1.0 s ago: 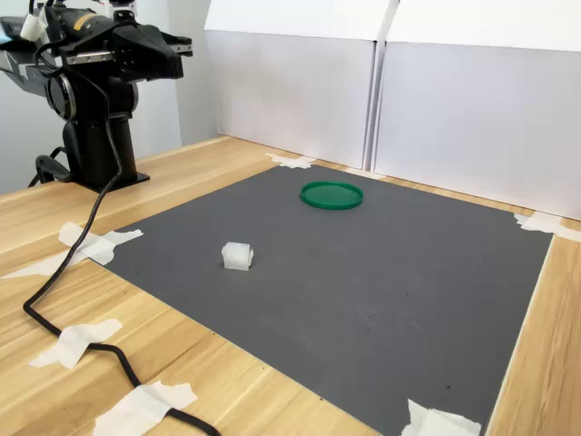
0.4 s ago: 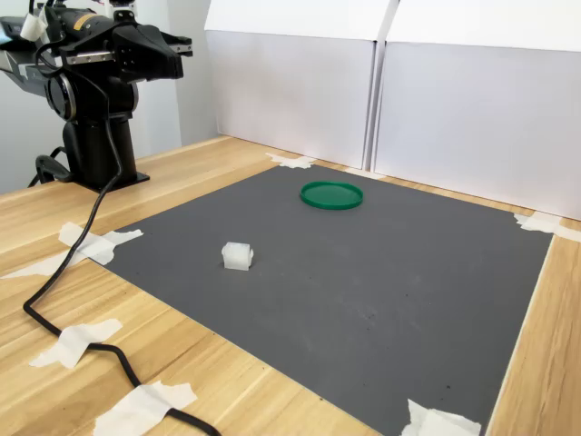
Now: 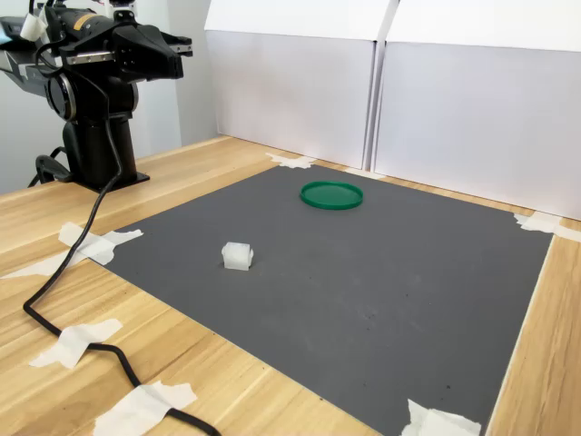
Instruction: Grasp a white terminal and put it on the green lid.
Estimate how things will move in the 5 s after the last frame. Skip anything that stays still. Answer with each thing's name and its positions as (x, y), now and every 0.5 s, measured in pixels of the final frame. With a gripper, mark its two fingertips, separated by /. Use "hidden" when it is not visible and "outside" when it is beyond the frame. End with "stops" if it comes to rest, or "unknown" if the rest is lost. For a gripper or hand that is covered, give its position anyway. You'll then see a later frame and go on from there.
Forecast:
gripper: (177, 71)/(177, 71) (179, 70)/(179, 70) (179, 89)/(179, 89) (152, 94)/(152, 94) (182, 122)/(182, 122) (190, 150)/(190, 150) (223, 173)/(206, 189) (225, 202)/(207, 233) (237, 222)/(226, 257) (235, 234)/(226, 272) (236, 245)/(231, 266)

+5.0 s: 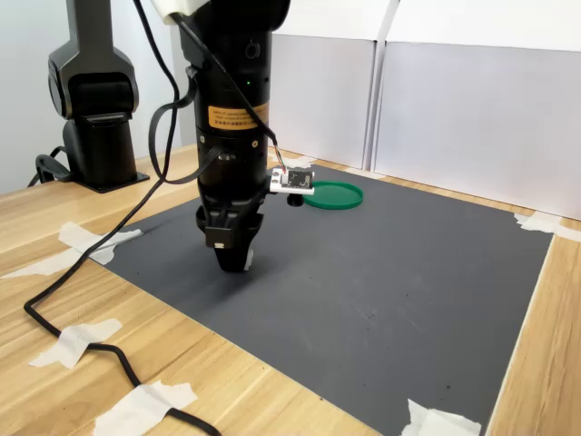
white terminal: (238, 256) (238, 256) (263, 212) (315, 172) (334, 172) (332, 184) stops
gripper: (236, 245)/(231, 266) (236, 252)/(234, 259) (260, 209)/(260, 214) (314, 164)/(317, 167) (333, 170)/(337, 173) (329, 182)/(332, 185) (326, 181)/(333, 190) (332, 159)/(346, 177) (360, 104)/(361, 106) (298, 40)/(298, 40) (187, 94)/(187, 94)

